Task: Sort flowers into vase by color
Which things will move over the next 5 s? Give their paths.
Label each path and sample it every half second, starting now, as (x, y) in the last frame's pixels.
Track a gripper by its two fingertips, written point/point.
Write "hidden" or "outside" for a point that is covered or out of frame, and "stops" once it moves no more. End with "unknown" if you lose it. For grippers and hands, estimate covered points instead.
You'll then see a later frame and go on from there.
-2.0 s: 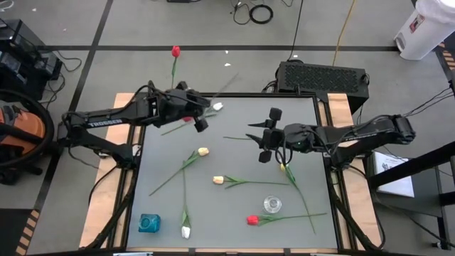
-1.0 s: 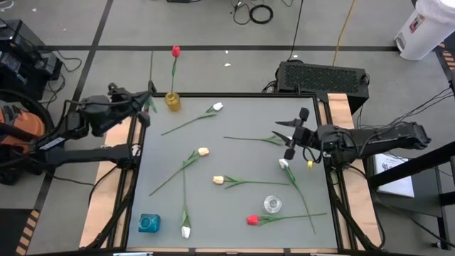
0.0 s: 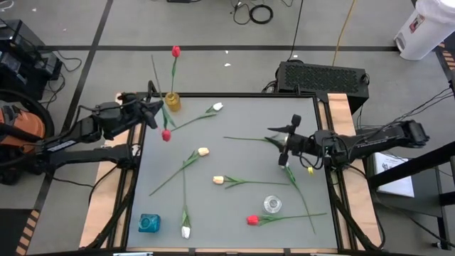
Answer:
red tulip: (162, 107) (176, 126) (183, 140) (187, 145) (188, 145) (195, 144) (198, 146) (199, 146) (200, 147) (200, 145) (207, 129)
robot's left gripper: (164, 102)/(164, 102) (176, 113)/(176, 114) (184, 126)/(184, 126) (190, 134)/(190, 134) (192, 133)/(192, 133) (198, 132)/(198, 132) (203, 135)/(203, 135) (202, 135)/(202, 135) (203, 135)/(203, 135) (201, 131)/(201, 131) (180, 115)/(180, 117)
robot's right gripper: (265, 137)/(267, 129) (249, 137)/(250, 130) (223, 137)/(223, 133) (205, 137)/(204, 133) (197, 148)/(196, 145) (195, 146)/(194, 143) (197, 141)/(196, 138) (197, 140)/(196, 139) (197, 140)/(197, 140) (198, 139)/(198, 139) (205, 125)/(205, 125)

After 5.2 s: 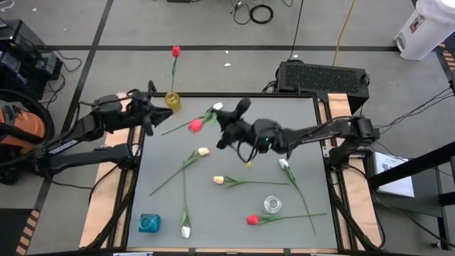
red tulip: (212, 119) (211, 110) (210, 103) (210, 105) (210, 106) (209, 108) (209, 109) (209, 110) (209, 110) (205, 109) (180, 97)
robot's left gripper: (172, 109)/(173, 112) (167, 100)/(169, 103) (179, 98)/(180, 103) (200, 101)/(200, 106) (206, 105)/(206, 110) (209, 107)/(210, 112) (210, 108)/(210, 114) (210, 111)/(210, 112) (210, 111)/(210, 111) (205, 106)/(205, 106) (179, 96)/(180, 97)
robot's right gripper: (212, 110)/(212, 110) (207, 110)/(207, 110) (206, 106)/(206, 106) (206, 110)/(206, 110) (207, 111)/(207, 111) (206, 113)/(206, 113) (206, 114)/(206, 114) (206, 115)/(206, 115) (206, 116)/(206, 113) (207, 119)/(207, 112) (215, 115)/(215, 107)

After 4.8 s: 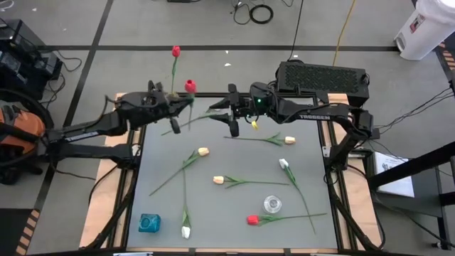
red tulip: (191, 100) (164, 92) (150, 88) (148, 87) (148, 82) (150, 76) (153, 69) (156, 68) (159, 68) (161, 69) (162, 71)
robot's left gripper: (191, 99)/(191, 99) (164, 91)/(164, 91) (150, 88)/(150, 88) (147, 84)/(147, 84) (150, 82)/(150, 82) (156, 70)/(156, 70) (154, 65)/(154, 65) (158, 66)/(158, 66) (160, 66)/(161, 67) (163, 69)/(163, 70) (163, 70)/(163, 70)
robot's right gripper: (210, 116)/(210, 108) (230, 116)/(229, 107) (271, 112)/(272, 103) (287, 126)/(288, 118) (283, 130)/(283, 122) stops

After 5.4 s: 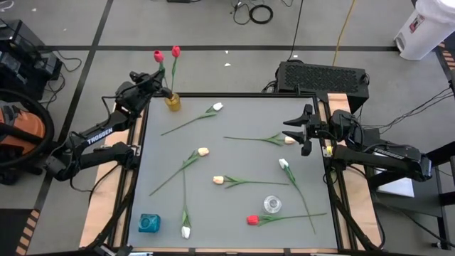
red tulip: (164, 72) (166, 78) (168, 77) (171, 73) stops
robot's left gripper: (163, 70)/(164, 70) (163, 70)/(167, 72) (164, 75)/(169, 78) (158, 83)/(163, 86) (172, 99)/(175, 103) (182, 116)/(184, 121) (186, 125)/(187, 130) (190, 129)/(191, 134) stops
robot's right gripper: (282, 131)/(283, 123) (282, 131)/(283, 123) (282, 131)/(283, 123) (282, 131)/(283, 124) (282, 132)/(283, 125) (283, 144)/(281, 136) (279, 163)/(276, 155) (281, 181)/(278, 172) (284, 203)/(281, 194) (286, 212)/(286, 203) (287, 216)/(287, 208)

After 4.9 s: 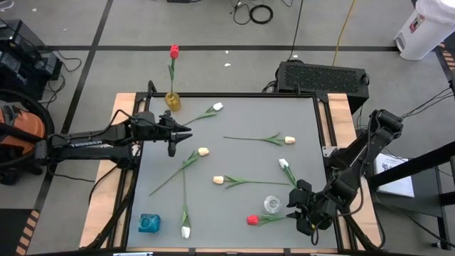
robot's right gripper: (287, 216)/(288, 207) (285, 219)/(286, 211) (284, 222)/(285, 214) (283, 220)/(284, 211) (284, 219)/(286, 211) (284, 219)/(286, 212) (284, 223)/(286, 215) (284, 222)/(286, 215) (283, 220)/(285, 213) (285, 218)/(285, 216) (287, 219)/(287, 219)

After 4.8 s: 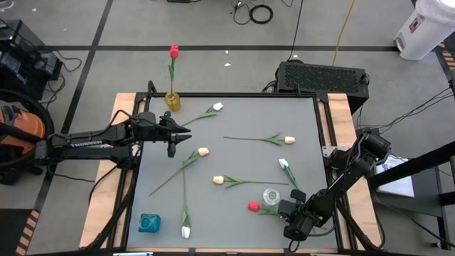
red tulip: (279, 214) (279, 217) (277, 219) (274, 221) (272, 210) (271, 196) (269, 182) (259, 153) (250, 123) (240, 94) (228, 108)
robot's left gripper: (191, 131)/(191, 136) (191, 131)/(191, 136) (191, 131)/(191, 136) (191, 131)/(191, 136) (191, 131)/(191, 136) (191, 131)/(191, 136) (192, 128)/(193, 133) (192, 119)/(192, 125) (190, 116)/(191, 122) (188, 108)/(190, 114) (198, 108)/(200, 114)
robot's right gripper: (286, 218)/(286, 218) (288, 219)/(288, 219) (285, 221)/(285, 221) (280, 222)/(280, 222) (276, 221)/(276, 221) (272, 205)/(272, 205) (264, 178)/(264, 178) (255, 147)/(255, 147) (243, 121)/(243, 121) (234, 94)/(234, 94) (221, 106)/(221, 106)

